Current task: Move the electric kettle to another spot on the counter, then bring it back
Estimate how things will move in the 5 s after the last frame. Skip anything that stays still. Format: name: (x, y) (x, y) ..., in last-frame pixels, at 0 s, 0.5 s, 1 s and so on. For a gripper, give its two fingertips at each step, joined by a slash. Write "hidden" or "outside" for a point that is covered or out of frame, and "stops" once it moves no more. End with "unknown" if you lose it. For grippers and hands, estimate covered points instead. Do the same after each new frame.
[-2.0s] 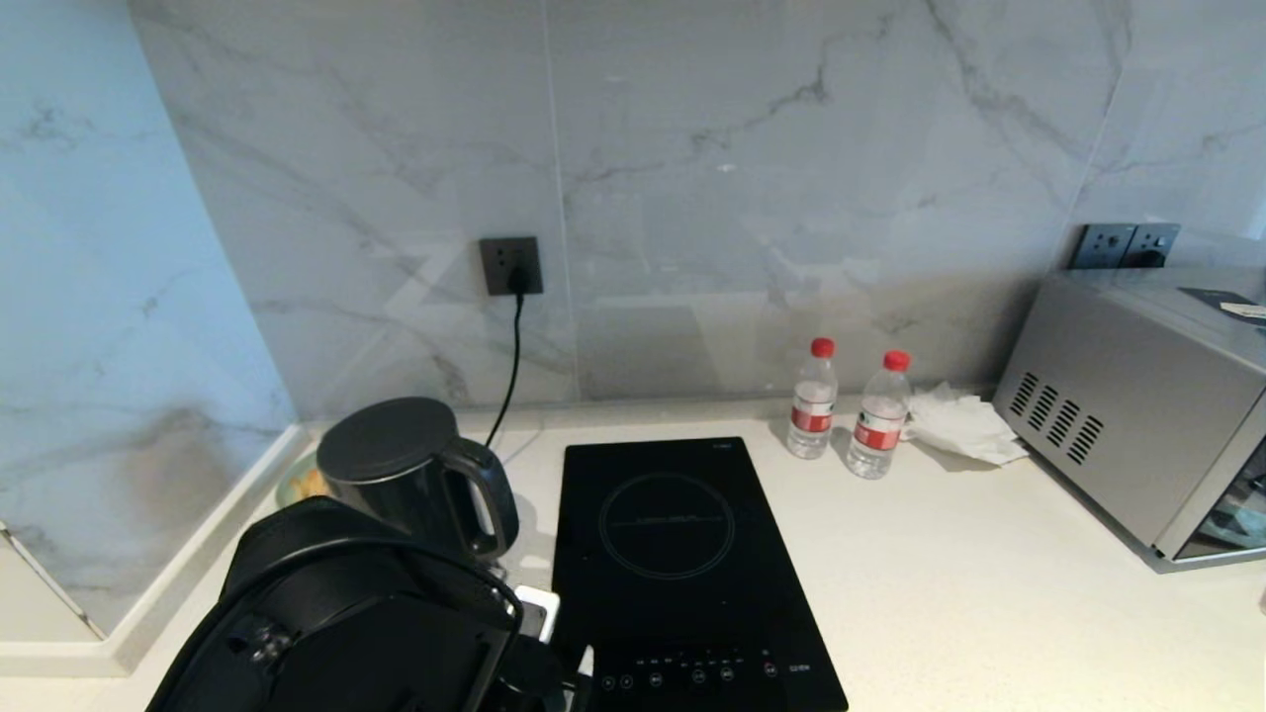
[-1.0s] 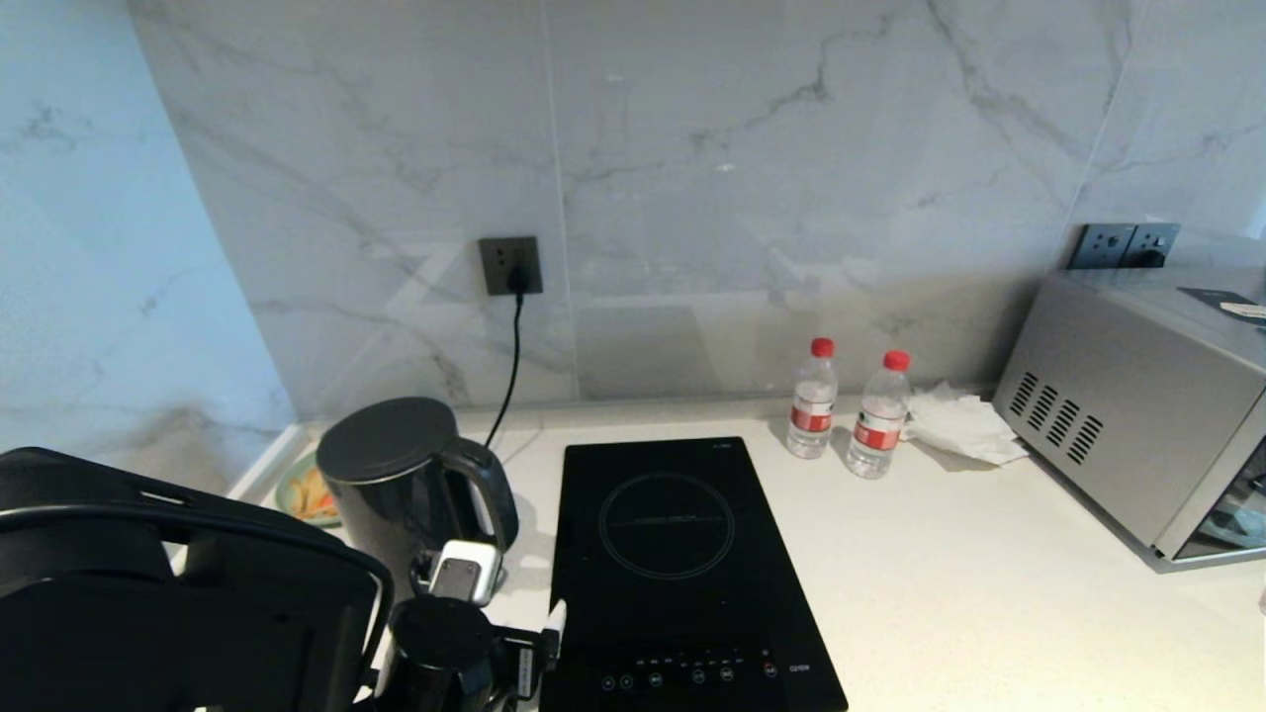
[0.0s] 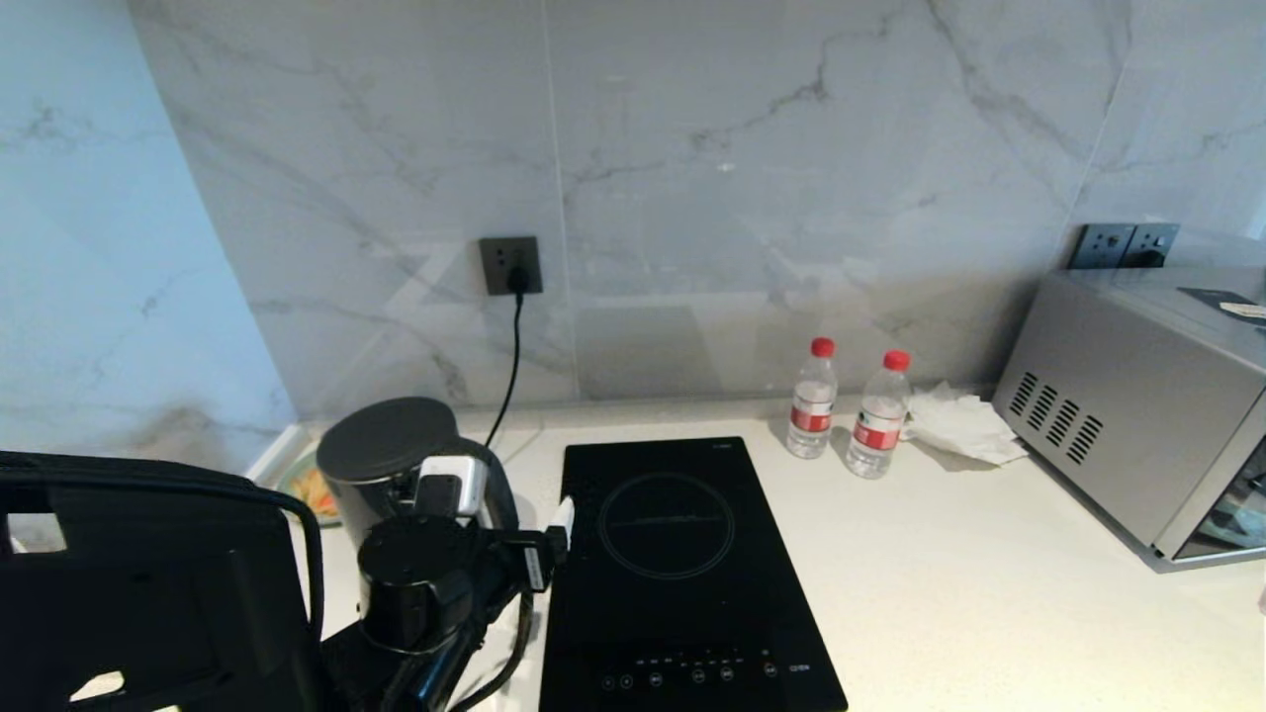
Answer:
black electric kettle: (417, 500) (417, 500) (417, 500) (420, 500) (429, 499) (432, 497) (433, 494) (428, 488) (418, 474) (393, 474) (351, 490)
robot's left gripper: (472, 496)/(568, 492) (475, 470)/(567, 462) (478, 454)/(568, 445) (482, 443)/(571, 435) (497, 444)/(553, 439) (516, 443)/(536, 441) (515, 434)/(534, 432) (500, 410)/(520, 407) (492, 392)/(512, 389) (468, 383)/(488, 380) (432, 398)/(453, 395)

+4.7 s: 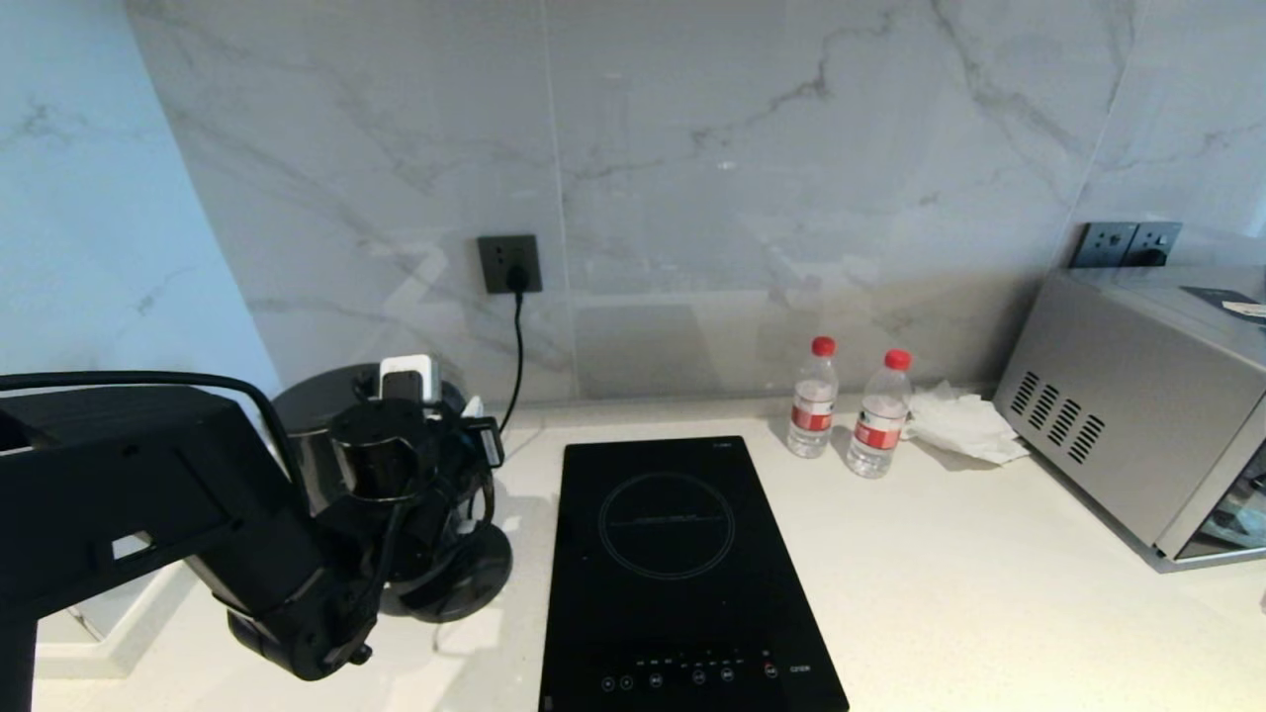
black electric kettle: (376, 479) (330, 501) (284, 522) (244, 541) (231, 547) (228, 543) (222, 543) (192, 566) (174, 566) (167, 566) (150, 578)
robot's left gripper: (453, 393)/(474, 390) (401, 395)/(423, 391) (356, 421)/(379, 418) (318, 441)/(341, 437) (314, 435)/(337, 431) (312, 428)/(335, 423) (295, 430)/(318, 425) (244, 458)/(267, 451) (216, 499)/(239, 491) (176, 533)/(199, 523) (162, 501)/(186, 493)

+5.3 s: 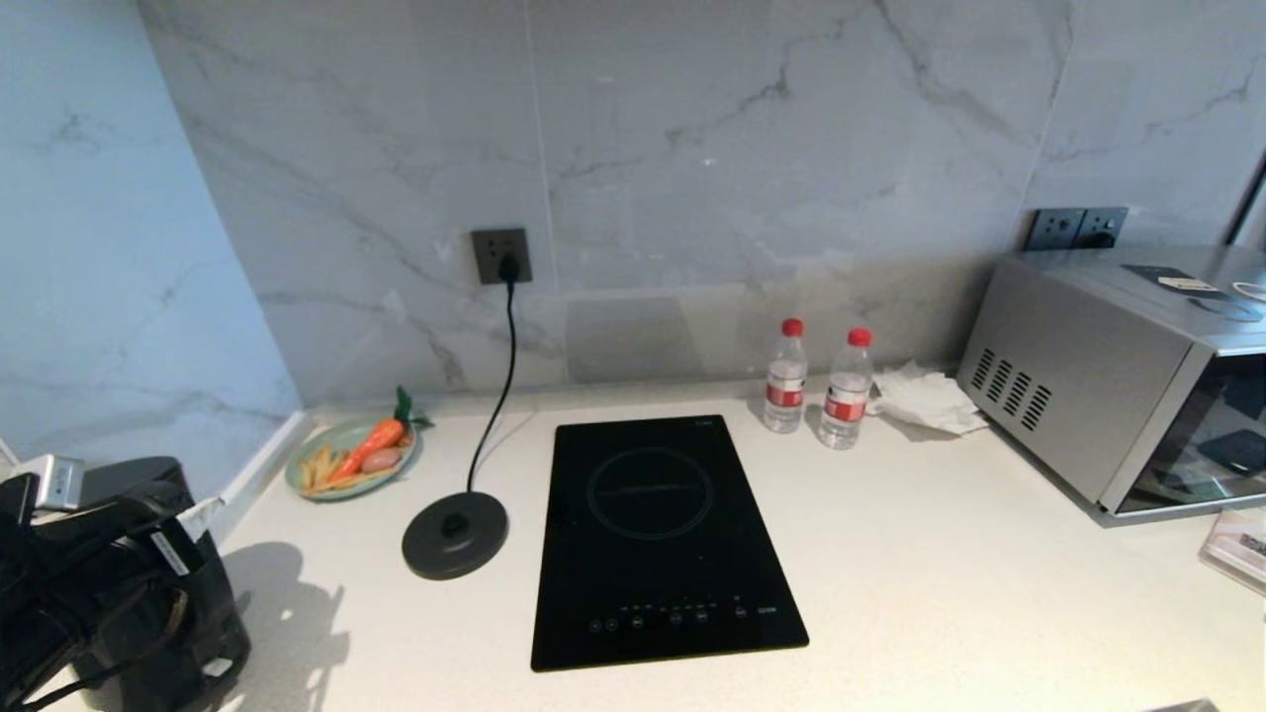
black electric kettle: (136, 591) (112, 591) (131, 579) (134, 576) (174, 579) (186, 577) (193, 574) (176, 577) (164, 579) (169, 569) (214, 525)
robot's left gripper: (145, 513)/(168, 504) (115, 555)/(145, 542) (156, 560)/(191, 548) (216, 571)/(248, 562) (305, 538)/(323, 534) (328, 527)/(347, 525) (312, 531)/(339, 526) (280, 539)/(349, 526) (237, 565)/(326, 545) (264, 547)/(356, 532) (267, 540)/(360, 524)

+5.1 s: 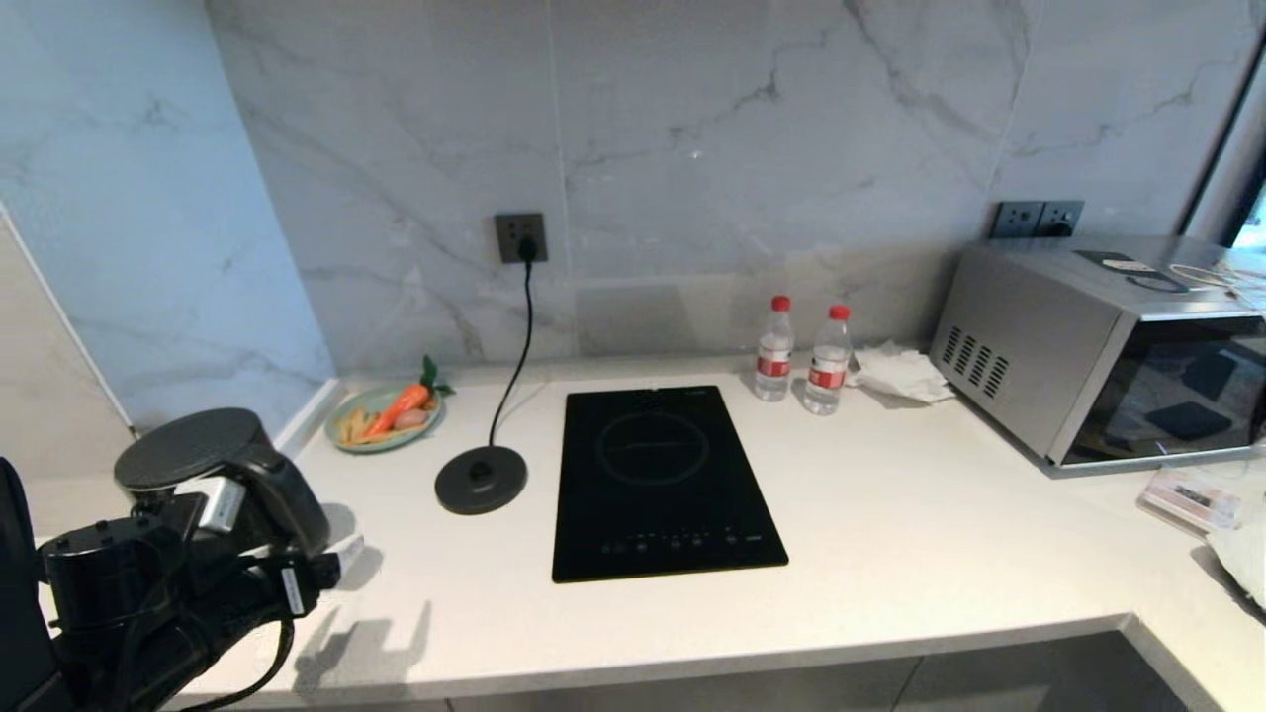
robot's left gripper: (266, 541)/(360, 525) (234, 554)/(331, 532) (115, 558)/(219, 523) outside/(9, 420) outside (20, 384)/(115, 348) outside/(142, 529) outside (8, 710)/(14, 710) outside outside

